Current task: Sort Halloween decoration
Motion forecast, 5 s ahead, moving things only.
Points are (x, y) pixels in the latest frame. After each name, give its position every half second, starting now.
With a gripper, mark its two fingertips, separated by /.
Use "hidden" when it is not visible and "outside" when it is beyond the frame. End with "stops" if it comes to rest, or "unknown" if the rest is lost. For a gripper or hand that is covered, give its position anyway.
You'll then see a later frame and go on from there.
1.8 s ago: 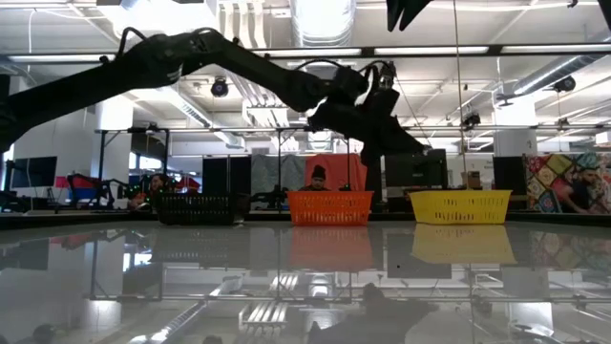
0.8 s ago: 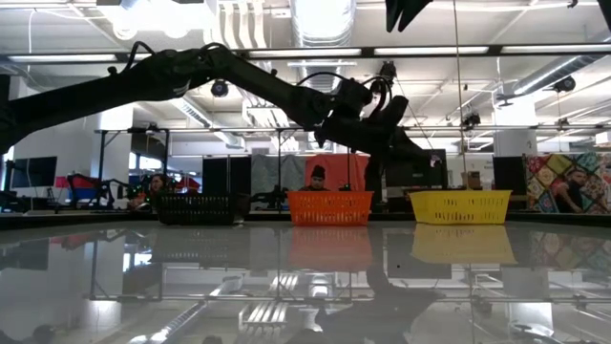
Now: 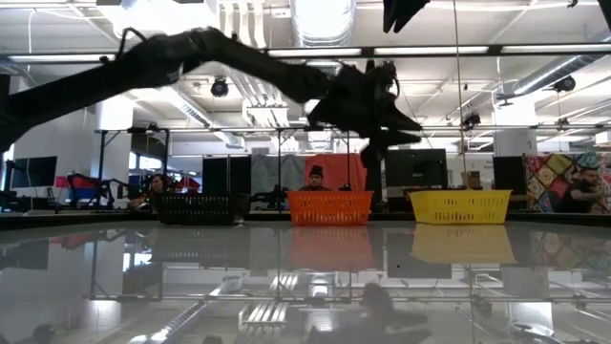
robot's left gripper: (421, 134)/(421, 126) (356, 117)/(357, 112) (306, 77)/(306, 72) (271, 38)/(270, 31) outside outside outside (102, 58)/(87, 44) (62, 121)/(41, 108) outside outside
robot's right gripper: (387, 32)/(395, 32) (383, 31)/(390, 33) (377, 23)/(384, 26) (357, 32)/(362, 38) (305, 16)/(312, 29) (257, 19)/(267, 36) (256, 32)/(267, 49) (254, 13)/(266, 34) (253, 10)/(266, 30) (270, 27)/(283, 46) (271, 28)/(284, 47)

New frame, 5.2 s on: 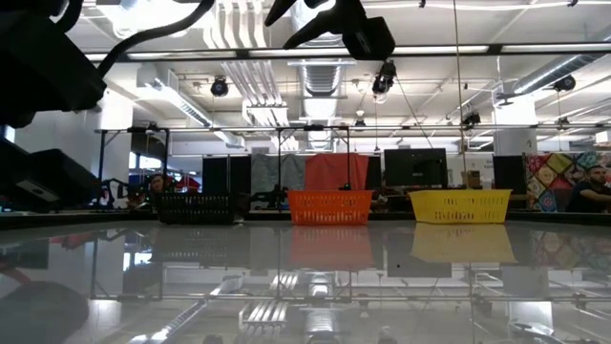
flat white decoration: hidden hidden hidden (31, 247) (172, 183) (243, 167) (287, 162) (305, 171) hidden hidden hidden
robot's left gripper: outside outside outside outside (153, 188)/(153, 188) (231, 170)/(231, 170) (287, 166)/(287, 166) (301, 176)/(301, 176) (306, 184)/(306, 180) (305, 125)/(303, 117) (259, 51)/(256, 44)
robot's right gripper: (270, 28)/(284, 47) (271, 19)/(285, 39) (271, 21)/(285, 40) (271, 31)/(285, 48) (264, 7)/(277, 21) (286, 26)/(297, 34) (314, 26)/(324, 30) (335, 54)/(344, 55) (342, 59)/(351, 59) (359, 59)/(368, 59) (407, 57)/(416, 57)

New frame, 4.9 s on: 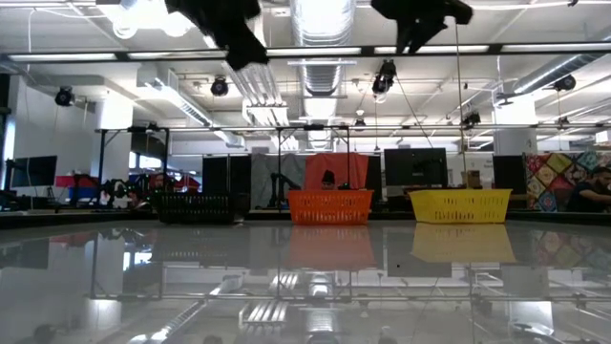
robot's left gripper: (270, 66)/(267, 59) (205, 13)/(203, 6) (156, 9)/outside outside outside (123, 2)/outside (123, 7)/outside (123, 7)/outside (125, 15)/(126, 4) (128, 22)/(129, 12) (125, 28)/(128, 19)
robot's right gripper: (395, 55)/(404, 55) (423, 56)/(433, 59) (410, 59)/(420, 64) (412, 53)/(420, 59) (436, 52)/(439, 61) (474, 12)/(467, 27) (488, 32)/(480, 45) (486, 90)/(479, 100) (492, 98)/(484, 108) stops

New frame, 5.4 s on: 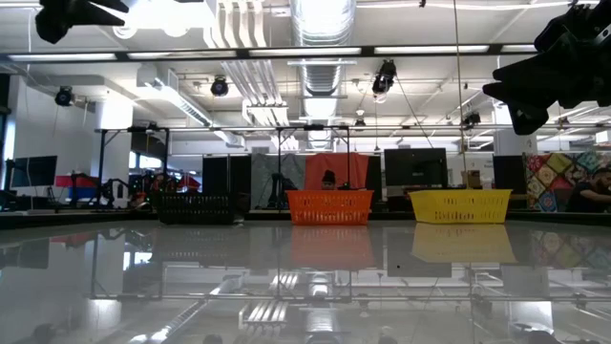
robot's left gripper: (128, 25)/(132, 16) (153, 45)/(157, 36) (172, 93)/(175, 85) (163, 96)/(164, 89) (167, 112)/(167, 106) (166, 103)/(163, 99) stops

